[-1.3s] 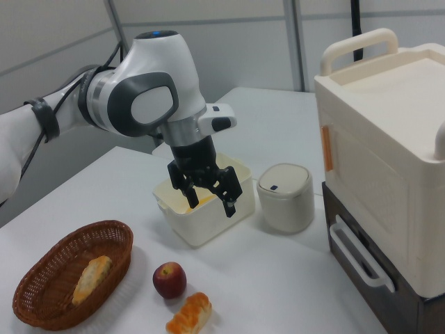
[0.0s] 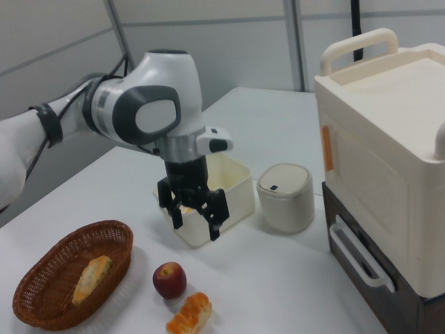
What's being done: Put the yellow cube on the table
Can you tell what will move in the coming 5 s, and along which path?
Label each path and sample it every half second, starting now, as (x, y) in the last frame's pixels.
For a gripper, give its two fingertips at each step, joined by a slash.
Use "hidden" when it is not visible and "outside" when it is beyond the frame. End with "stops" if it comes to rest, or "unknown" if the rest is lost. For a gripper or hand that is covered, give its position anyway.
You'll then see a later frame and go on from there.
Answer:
gripper: (215, 239)/(181, 228) (210, 274)/(176, 263) (212, 306)/(179, 294) (211, 318)/(181, 308) (207, 316)/(188, 311) (230, 289)/(194, 278) (283, 328)/(238, 314) outside outside outside outside

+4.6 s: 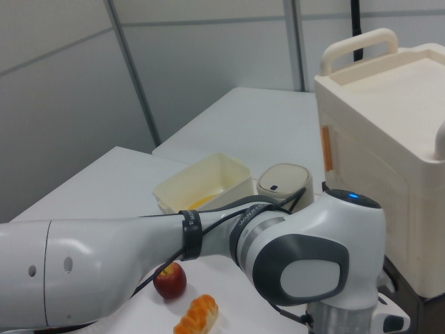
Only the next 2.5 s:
yellow cube: hidden hidden hidden (244, 299) (237, 283) (231, 270)
gripper: outside outside outside (249, 298)/(226, 292) (236, 272)/(216, 266) (243, 264)/(209, 254)

